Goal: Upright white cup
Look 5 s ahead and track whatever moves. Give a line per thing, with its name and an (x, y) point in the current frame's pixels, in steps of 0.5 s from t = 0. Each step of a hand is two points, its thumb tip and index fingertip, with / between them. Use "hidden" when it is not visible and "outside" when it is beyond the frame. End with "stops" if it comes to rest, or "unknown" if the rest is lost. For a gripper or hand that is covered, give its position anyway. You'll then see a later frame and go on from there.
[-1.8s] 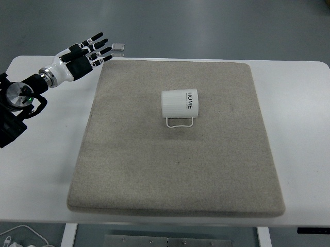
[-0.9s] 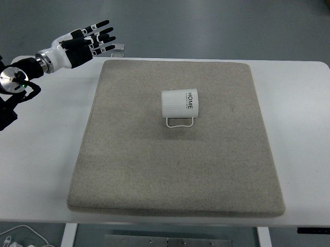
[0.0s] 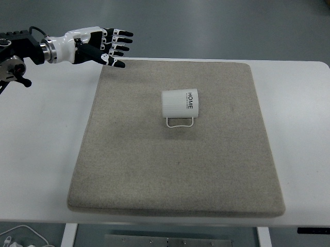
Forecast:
white mug: (180, 104) (180, 104) (180, 104) (180, 104) (179, 104) (179, 103) (179, 104) (178, 101) (180, 79) (171, 59) (160, 74)
black and white robot hand: (124, 66)/(133, 34) (138, 86)/(155, 49) (157, 98)/(177, 61) (177, 105)/(199, 70) (179, 113)/(200, 79) (179, 116)/(200, 83) (177, 119)/(198, 87) (178, 116)/(198, 84) (180, 95)/(195, 57) (172, 75)/(178, 30) (162, 88)/(165, 45)

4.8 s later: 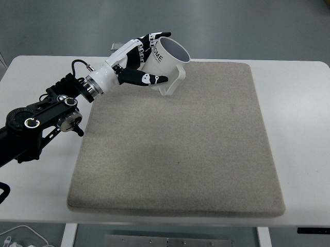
white mug: (166, 64) (153, 87) (151, 92) (158, 92) (160, 93) (158, 93) (156, 94) (154, 97) (145, 105) stops
black and white robot hand: (168, 79)/(171, 34) (153, 100)/(157, 60) (152, 104)/(156, 66) (159, 104)/(163, 66) (161, 105)/(165, 66) (158, 105)/(163, 67) (156, 105)/(161, 67) (155, 105)/(161, 68) (152, 101)/(156, 62) (134, 76)/(136, 36) (118, 53)/(115, 16)

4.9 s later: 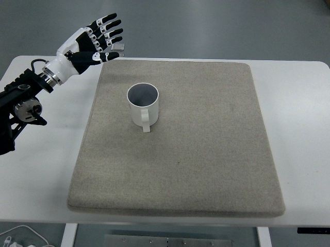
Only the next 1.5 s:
black and white robot hand: (119, 55)/(117, 15) (114, 48)/(108, 23) (106, 41)/(102, 30) (108, 38)/(105, 27)

